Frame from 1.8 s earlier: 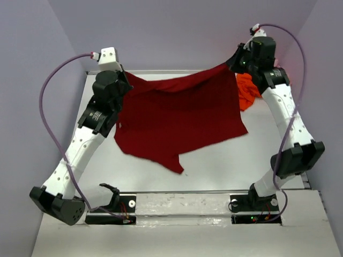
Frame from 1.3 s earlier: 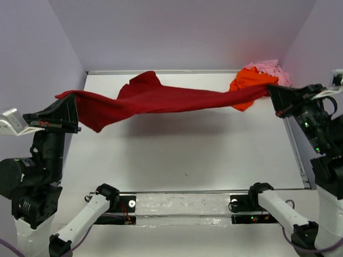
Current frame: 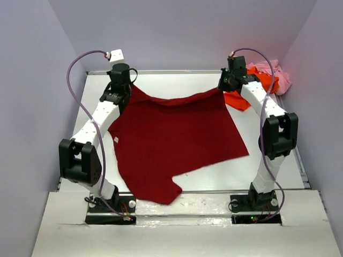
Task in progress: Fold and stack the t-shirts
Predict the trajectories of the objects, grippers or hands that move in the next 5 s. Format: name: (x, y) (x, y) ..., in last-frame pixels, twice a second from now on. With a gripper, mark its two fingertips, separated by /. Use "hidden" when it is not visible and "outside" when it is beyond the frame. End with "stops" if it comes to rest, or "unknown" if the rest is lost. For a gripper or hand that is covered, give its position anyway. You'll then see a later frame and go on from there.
dark red t-shirt: (171, 140) (170, 125) (170, 129) (170, 130) (170, 131) (170, 127) (169, 124) (170, 127) (170, 130) stops
robot's left gripper: (121, 77)/(121, 77) (126, 65)/(126, 65) (123, 82)/(123, 82) (130, 101)/(130, 101) (132, 108)/(132, 108) (124, 86)/(124, 86) (123, 70)/(123, 70) (126, 87)/(126, 87) (126, 102)/(126, 102) (123, 105)/(123, 105) (121, 98)/(121, 98)
robot's right gripper: (219, 87)/(219, 87) (217, 72)/(217, 72) (220, 85)/(220, 85) (227, 93)/(227, 93) (226, 104)/(226, 104) (218, 83)/(218, 83) (217, 66)/(217, 66) (217, 94)/(217, 94) (223, 92)/(223, 92) (229, 94)/(229, 94) (223, 110)/(230, 113)

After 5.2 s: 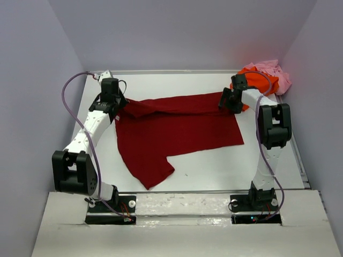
robot's left gripper: (122, 101)/(122, 101) (129, 116)/(129, 116) (121, 120)/(130, 115) (123, 100)/(131, 95) (132, 114)/(139, 109) (133, 113)/(140, 110) (128, 108)/(135, 105) (126, 113)/(133, 110) (124, 110)/(130, 107) (122, 108)/(128, 106) (119, 105)/(126, 102)
robot's right gripper: (221, 108)/(232, 112) (222, 100)/(233, 104) (221, 99)/(232, 103) (212, 97)/(223, 101) (206, 101)/(216, 104) (205, 102)/(215, 106) (205, 104)/(215, 108) (205, 104)/(214, 108) (205, 105)/(214, 109) (203, 103)/(213, 107) (201, 100)/(211, 104)

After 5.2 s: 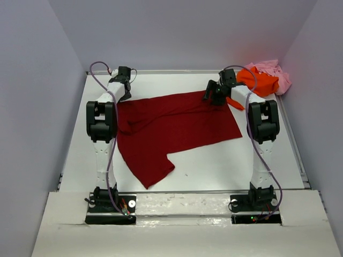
dark red t-shirt: (168, 130) (168, 131) (168, 131) (168, 130) (167, 122) (164, 120) (160, 119) (158, 118) stops
robot's left gripper: (117, 102)/(124, 100) (117, 101)/(123, 100) (119, 99)/(130, 95) (125, 120)/(136, 117) (125, 106)/(136, 103) (112, 105)/(122, 101) (106, 78)/(118, 72) (122, 114)/(135, 110) (123, 115)/(135, 111) (122, 115)/(135, 112) (118, 122)/(131, 119)
robot's right gripper: (201, 100)/(210, 104) (202, 109)/(212, 112) (199, 115)/(210, 118) (199, 111)/(210, 114) (200, 109)/(210, 112) (200, 113)/(211, 115) (204, 131)/(216, 133) (211, 134)/(223, 137) (217, 138)/(226, 140) (220, 139)/(220, 139) (218, 137)/(218, 137)

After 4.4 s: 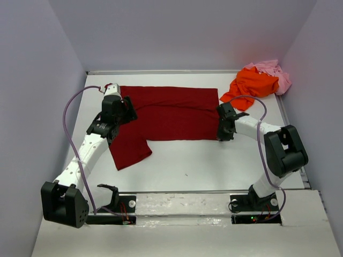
dark red t-shirt: (158, 118) (157, 117) (155, 116) (154, 116) (155, 117) (156, 117) (156, 117) (156, 116) (156, 113) stops
robot's left gripper: (122, 115)/(135, 112) (118, 121)/(132, 117) (122, 133)/(135, 130) (130, 138)/(143, 136) (126, 130)/(139, 129) (120, 124)/(132, 121) (130, 117)/(141, 115) (131, 111)/(141, 109) (132, 103)/(142, 101) (130, 102)/(139, 100) (126, 96)/(139, 94)
robot's right gripper: (220, 139)/(221, 140) (218, 138)/(218, 138) (213, 113)/(213, 113) (212, 107)/(212, 107) (213, 112)/(213, 112) (215, 121)/(215, 121) (214, 119)/(214, 119) (215, 121)/(215, 121) (214, 120)/(214, 120) (214, 120)/(214, 120) (212, 123)/(212, 123)

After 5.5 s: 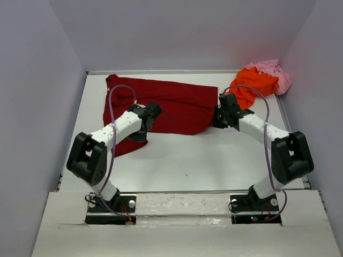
robot's left gripper: (123, 139)/(134, 141) (121, 144)/(133, 144) (114, 140)/(124, 133) (113, 152)/(122, 142) (110, 159)/(118, 148) (113, 161)/(121, 151) (117, 158)/(120, 153) (114, 158)/(120, 151) (109, 160)/(115, 153) (109, 157)/(113, 153) (112, 150)/(112, 150)

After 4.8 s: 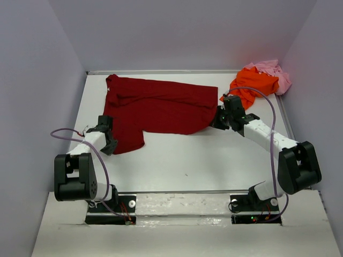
dark red t-shirt: (156, 110) (156, 110) (157, 108) (158, 105) (159, 102) (160, 100) (160, 101) (160, 102) (162, 100) stops
robot's left gripper: (111, 153)/(111, 152) (116, 147)/(116, 147) (113, 132)/(113, 132) (111, 120)/(111, 120) (109, 102)/(109, 102) (111, 99)/(111, 99) (107, 97)/(107, 97) (109, 102)/(109, 102) (111, 90)/(111, 90) (115, 81)/(115, 81) (121, 89)/(121, 89)
robot's right gripper: (209, 125)/(209, 125) (210, 125)/(210, 125) (214, 123)/(214, 123) (215, 113)/(215, 113) (219, 107)/(219, 107) (218, 105)/(218, 105) (222, 107)/(222, 107) (220, 111)/(220, 111) (219, 108)/(219, 108) (223, 102)/(223, 102) (214, 101)/(222, 102)

